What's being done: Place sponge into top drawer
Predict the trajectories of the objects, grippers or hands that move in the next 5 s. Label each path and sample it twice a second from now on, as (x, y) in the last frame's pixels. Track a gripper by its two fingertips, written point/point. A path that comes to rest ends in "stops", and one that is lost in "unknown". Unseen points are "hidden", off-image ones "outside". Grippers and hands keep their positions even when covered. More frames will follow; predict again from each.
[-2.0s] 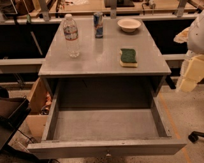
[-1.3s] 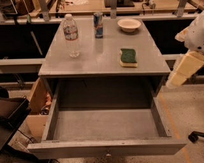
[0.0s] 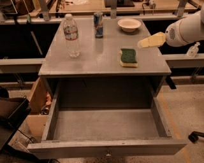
green and yellow sponge: (128, 58) (128, 58) (128, 58) (128, 58) (128, 58) (127, 58) (123, 59) (122, 59) (123, 59) (126, 60) (133, 63)
robot gripper with yellow fingers: (139, 45)/(171, 32) (137, 44)/(169, 33) (133, 49)/(163, 37) (120, 64)/(149, 50) (112, 68)/(141, 54) (112, 67)/(138, 55) (113, 67)/(132, 57) (114, 66)/(125, 58) (115, 65)/(125, 58) (119, 67)/(129, 59) (128, 73)/(138, 63)

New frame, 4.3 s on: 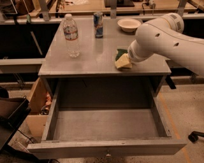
green and yellow sponge: (124, 59) (131, 62) (138, 65) (144, 73) (147, 92) (146, 93) (136, 98) (118, 106) (105, 108) (101, 110) (97, 111)
robot gripper with yellow fingers: (116, 65)/(126, 58) (125, 71)/(135, 62) (134, 76)/(143, 66) (142, 86)/(151, 75) (149, 106)/(156, 94) (149, 108)/(156, 95) (139, 112)/(146, 99) (120, 120)/(126, 108) (107, 120)/(113, 110) (103, 121)/(109, 111) (100, 122)/(106, 111)

